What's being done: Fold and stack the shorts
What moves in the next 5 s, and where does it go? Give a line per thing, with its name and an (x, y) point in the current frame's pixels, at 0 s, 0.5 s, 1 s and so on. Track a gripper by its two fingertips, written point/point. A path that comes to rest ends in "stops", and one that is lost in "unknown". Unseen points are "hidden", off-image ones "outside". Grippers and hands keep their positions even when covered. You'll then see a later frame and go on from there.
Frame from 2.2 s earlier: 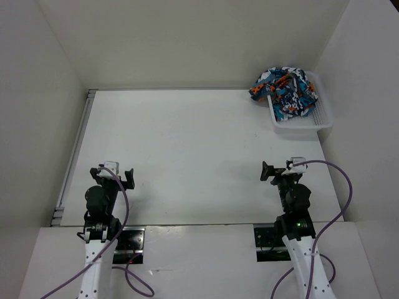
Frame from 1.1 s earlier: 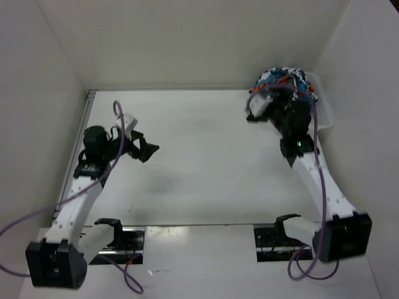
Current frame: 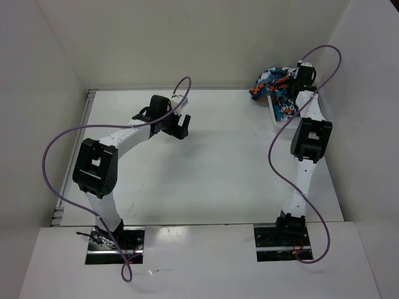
colourful patterned shorts: (287, 92) (273, 80) (243, 77) (192, 143) (191, 144) (190, 144) (190, 132) (200, 112) (214, 118) stops
robot's left gripper: (173, 126)/(188, 134) (170, 126)/(185, 134) (152, 125)/(171, 135) (126, 135)/(146, 141) (122, 149)/(141, 152) (125, 143)/(143, 145) (121, 137)/(140, 139) (115, 128)/(135, 129) (149, 142)/(166, 148) (170, 135)/(185, 143) (182, 138)/(182, 138)
robot's right gripper: (291, 94)/(291, 94) (286, 71)/(286, 71) (255, 9)/(255, 9) (216, 97)/(234, 86) (220, 132)/(232, 121) (222, 150)/(230, 140) (219, 123)/(219, 123) (209, 107)/(209, 107) (233, 147)/(233, 147) (237, 137)/(237, 137) (238, 137)/(238, 137)

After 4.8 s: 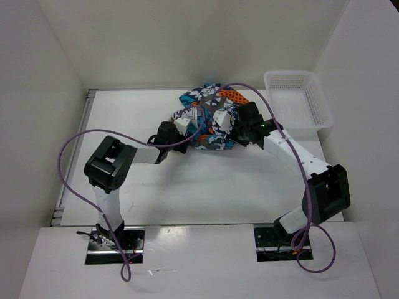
colourful patterned shorts: (213, 117) (210, 116) (189, 120) (193, 134) (193, 135) (193, 135) (193, 130) (184, 92) (183, 117) (186, 143) (187, 146)
robot's left gripper: (177, 137)/(189, 143) (167, 129)/(167, 129) (126, 113)/(126, 113) (123, 144)/(137, 145) (123, 166)/(138, 166) (124, 167)/(141, 168) (138, 167)/(138, 167) (122, 77)/(122, 77) (123, 143)/(123, 143) (122, 177)/(134, 177) (131, 183)/(141, 183)
robot's right gripper: (236, 138)/(236, 138) (242, 129)/(242, 129) (237, 113)/(237, 113) (242, 144)/(253, 129) (237, 163)/(247, 152) (228, 174)/(233, 158) (236, 164)/(236, 164) (225, 66)/(225, 65) (242, 126)/(243, 123) (240, 148)/(247, 131) (246, 175)/(252, 161)

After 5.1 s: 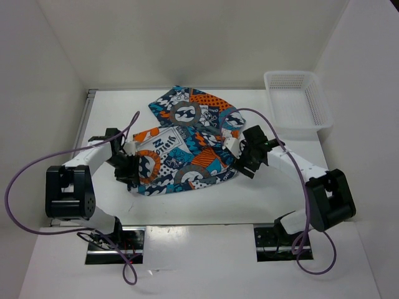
colourful patterned shorts: (187, 146) (187, 144) (186, 146) (188, 164) (188, 165) (187, 166) (186, 166) (186, 166) (186, 166) (186, 167) (175, 173)
robot's left gripper: (133, 184)/(140, 184) (135, 186)/(135, 186) (128, 187)/(128, 187) (118, 192)/(135, 195) (127, 152)/(143, 154) (136, 154)/(136, 154) (126, 137)/(143, 139) (145, 125)/(160, 128) (155, 131)/(155, 131) (137, 150)/(140, 151) (141, 104)/(155, 107)
robot's right gripper: (245, 174)/(251, 160) (239, 169)/(242, 161) (242, 171)/(242, 171) (250, 187)/(244, 170) (231, 154)/(234, 145) (234, 169)/(236, 162) (229, 155)/(232, 146) (233, 127)/(243, 119) (239, 132)/(249, 125) (242, 135)/(242, 135) (220, 141)/(220, 141)

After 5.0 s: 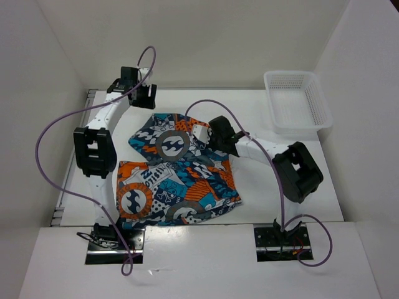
colourful patterned shorts: (175, 173) (176, 173) (176, 166) (177, 129) (179, 136) (179, 136) (179, 136) (179, 136) (179, 136) (179, 134) (180, 138)
robot's left gripper: (141, 104)/(155, 107) (155, 117)/(167, 119) (169, 114)/(169, 114) (148, 63)/(148, 63) (137, 146)/(148, 146) (128, 127)/(139, 127) (133, 128)/(144, 127) (140, 128)/(140, 128) (139, 125)/(139, 125) (138, 124)/(138, 124) (128, 121)/(128, 121)
robot's right gripper: (220, 141)/(220, 141) (224, 144)/(224, 144) (227, 139)/(227, 139) (232, 104)/(232, 104) (224, 154)/(230, 134) (232, 134)/(245, 127) (224, 144)/(237, 141) (223, 139)/(235, 136) (221, 139)/(233, 136) (227, 130)/(227, 130) (234, 124)/(234, 124)

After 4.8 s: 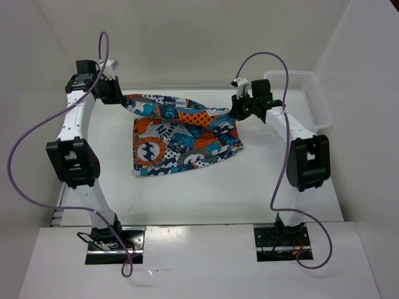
colourful patterned shorts: (179, 133) (183, 145) (184, 148) (185, 149) (185, 149) (183, 145) (184, 137) (189, 142) (191, 147) (191, 147) (183, 147)
robot's left gripper: (127, 102)/(127, 102) (138, 171)/(138, 171) (138, 160)/(138, 160) (133, 175)/(142, 175) (142, 171)/(147, 170) (143, 142)/(143, 142) (132, 109)/(132, 109) (149, 174)/(149, 174) (144, 174)/(149, 175) (163, 171)/(169, 174) (150, 176)/(154, 177)
robot's right gripper: (230, 115)/(230, 115) (240, 152)/(240, 152) (243, 151)/(243, 151) (242, 160)/(247, 152) (239, 158)/(244, 151) (240, 144)/(240, 144) (238, 107)/(238, 107) (246, 150)/(246, 150) (244, 148)/(253, 137) (238, 144)/(250, 134) (235, 149)/(236, 148)

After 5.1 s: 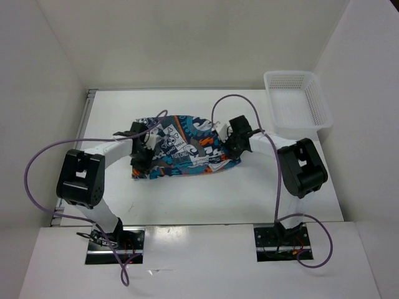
colourful patterned shorts: (181, 146) (179, 145) (177, 145) (177, 145) (177, 140) (179, 138) (180, 137) (180, 136) (180, 135) (179, 135) (177, 139)
robot's left gripper: (145, 173)/(148, 174) (136, 160)/(144, 161) (126, 170)/(134, 168) (128, 171)/(128, 171) (129, 135)/(129, 135) (153, 154)/(156, 154) (167, 175)/(172, 179) (154, 171)/(160, 175) (151, 169)/(152, 170) (142, 172)/(142, 172) (140, 174)/(140, 174)
robot's right gripper: (230, 154)/(231, 153) (225, 146)/(235, 136) (226, 163)/(237, 152) (228, 164)/(230, 162) (218, 109)/(218, 109) (226, 123)/(226, 123) (228, 123)/(228, 123) (228, 122)/(228, 122) (228, 122)/(228, 122) (232, 123)/(232, 123) (228, 145)/(230, 142)

